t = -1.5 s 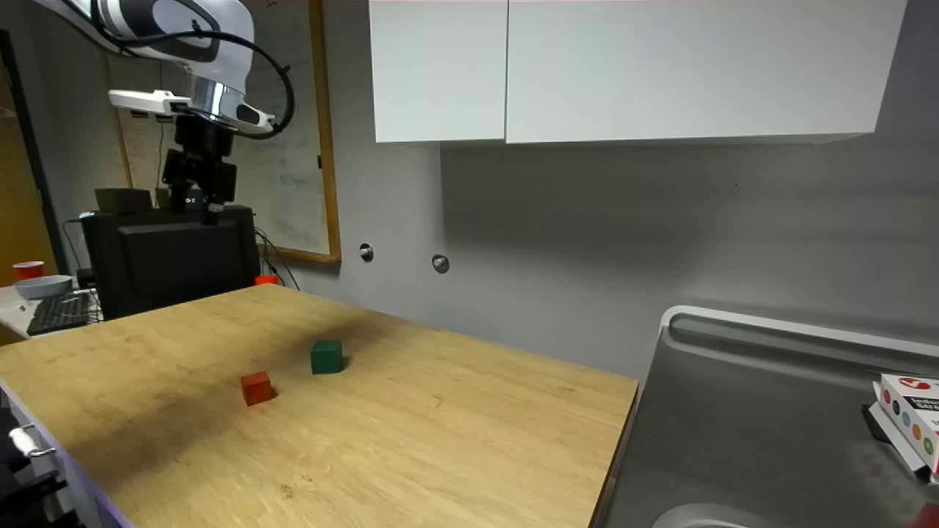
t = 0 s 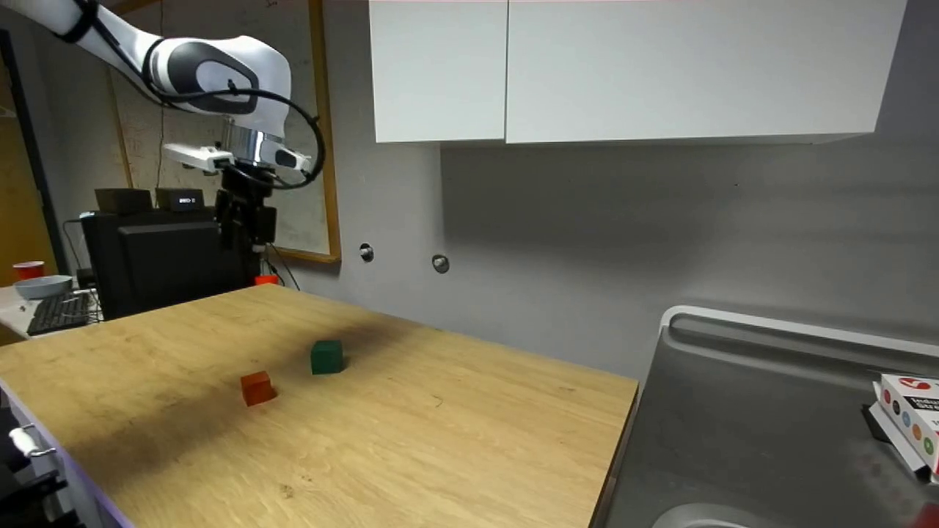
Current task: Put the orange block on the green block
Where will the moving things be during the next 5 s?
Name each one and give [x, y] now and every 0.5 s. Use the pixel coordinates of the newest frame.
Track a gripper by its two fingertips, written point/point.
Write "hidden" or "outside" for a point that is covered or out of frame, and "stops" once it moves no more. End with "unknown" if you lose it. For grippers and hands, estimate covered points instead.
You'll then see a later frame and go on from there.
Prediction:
orange block: [257, 389] [257, 389] [257, 389] [257, 389] [257, 389] [257, 389] [257, 389] [257, 389] [261, 380] [277, 345] [298, 311]
gripper: [252, 264]/[226, 250] [253, 327]/[236, 305] [226, 381]/[221, 350] [221, 399]/[222, 364] [242, 389]/[243, 357] [256, 384]/[257, 356] [259, 388]/[259, 362] [253, 406]/[253, 384] [255, 399]/[255, 387] [276, 360]/[274, 350] [302, 312]/[298, 307]

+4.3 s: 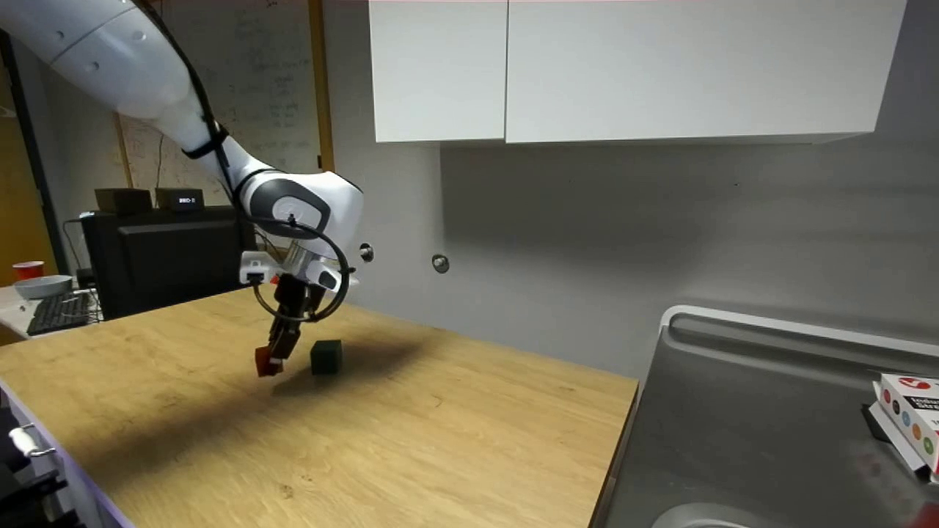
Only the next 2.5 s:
orange block: [268, 361] [293, 313] [305, 315] [316, 321] [324, 327] [324, 333]
gripper: [266, 377]/[266, 366] [294, 325]/[291, 318] [314, 304]/[309, 300] [323, 323]/[318, 319] [325, 338]/[320, 333] [326, 344]/[320, 339]

